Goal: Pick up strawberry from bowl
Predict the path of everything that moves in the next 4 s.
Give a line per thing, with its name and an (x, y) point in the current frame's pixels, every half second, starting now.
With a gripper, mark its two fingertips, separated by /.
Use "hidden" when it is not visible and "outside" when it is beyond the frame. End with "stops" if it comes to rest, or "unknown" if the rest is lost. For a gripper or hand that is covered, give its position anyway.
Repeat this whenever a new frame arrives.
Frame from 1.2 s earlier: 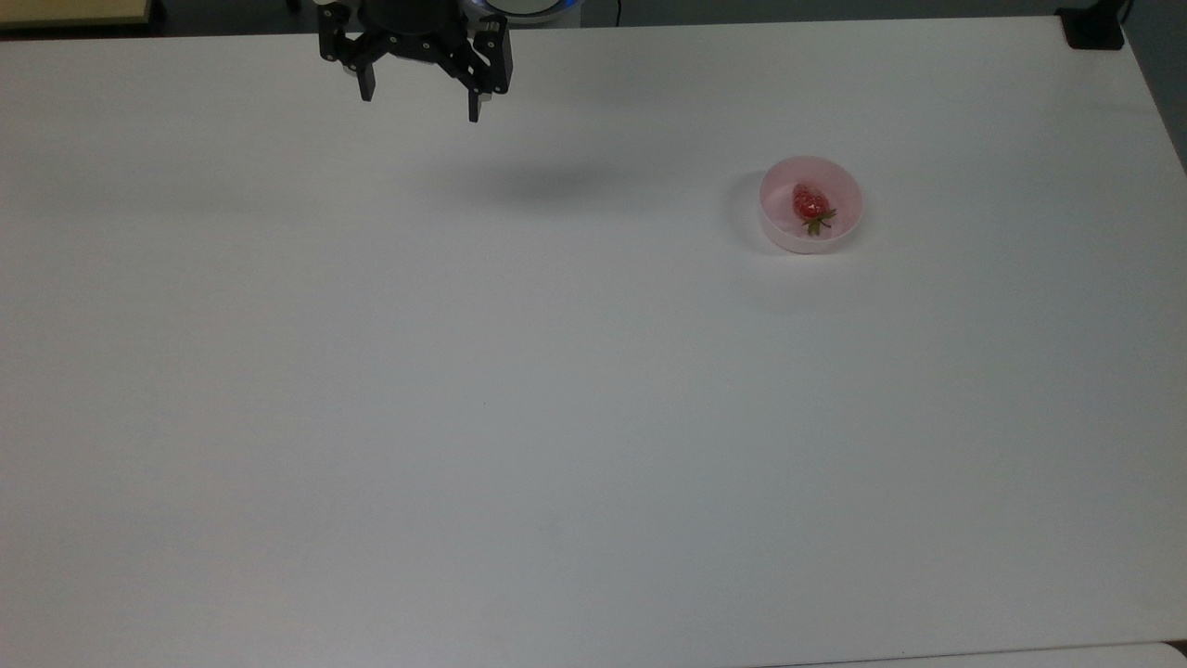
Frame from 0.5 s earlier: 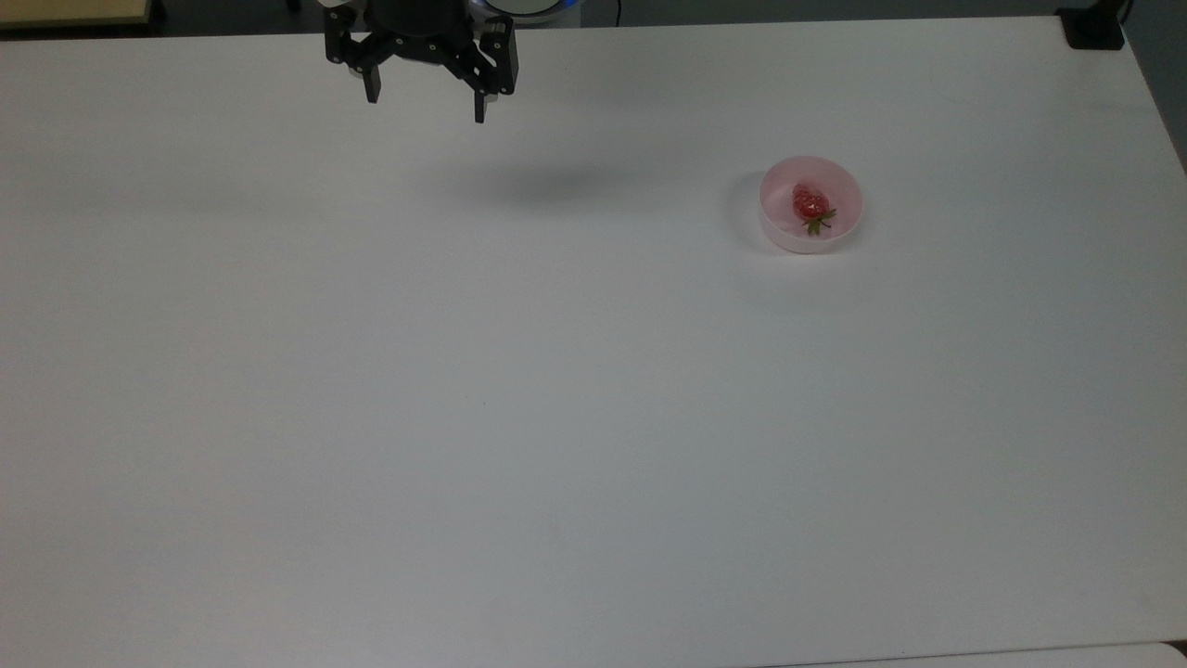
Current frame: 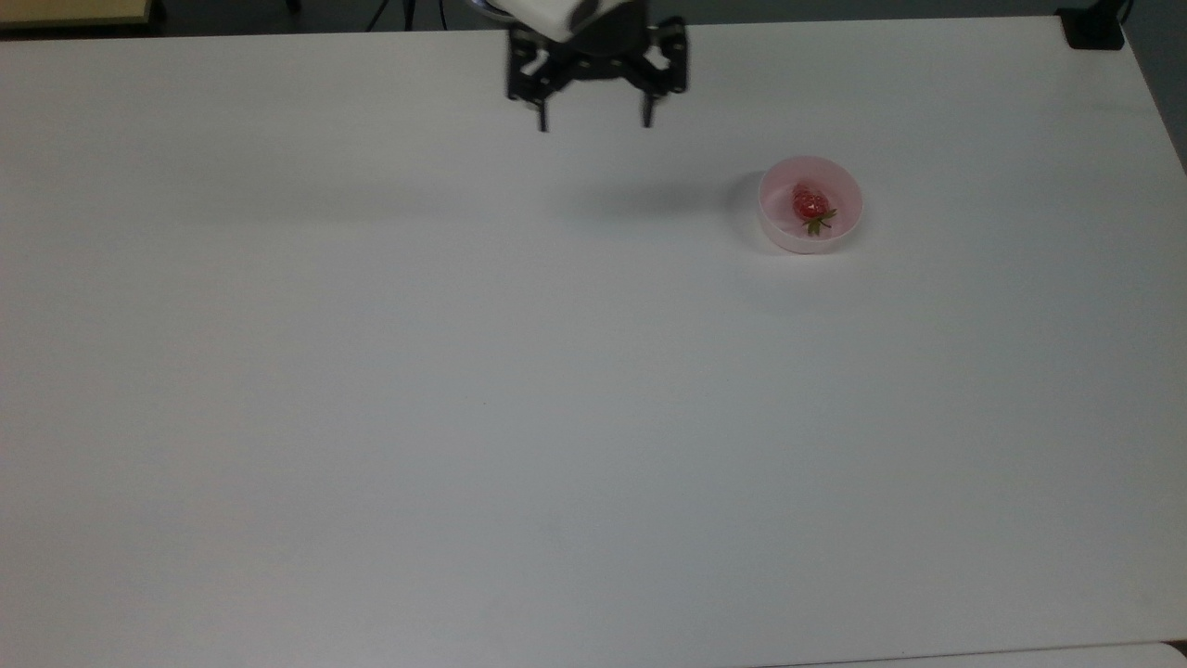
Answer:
red toy strawberry: (812, 206) (812, 206) (812, 206) (812, 207) (812, 210) (808, 210) (810, 193) (630, 219) (521, 245)
gripper: (542, 124)/(636, 121) (706, 201)/(785, 183) (780, 203)/(843, 185) (802, 214)/(850, 197) (788, 224)/(830, 206) (794, 224)/(820, 213) (799, 200)/(829, 189) (606, 231)/(640, 224) (494, 257)/(529, 251)

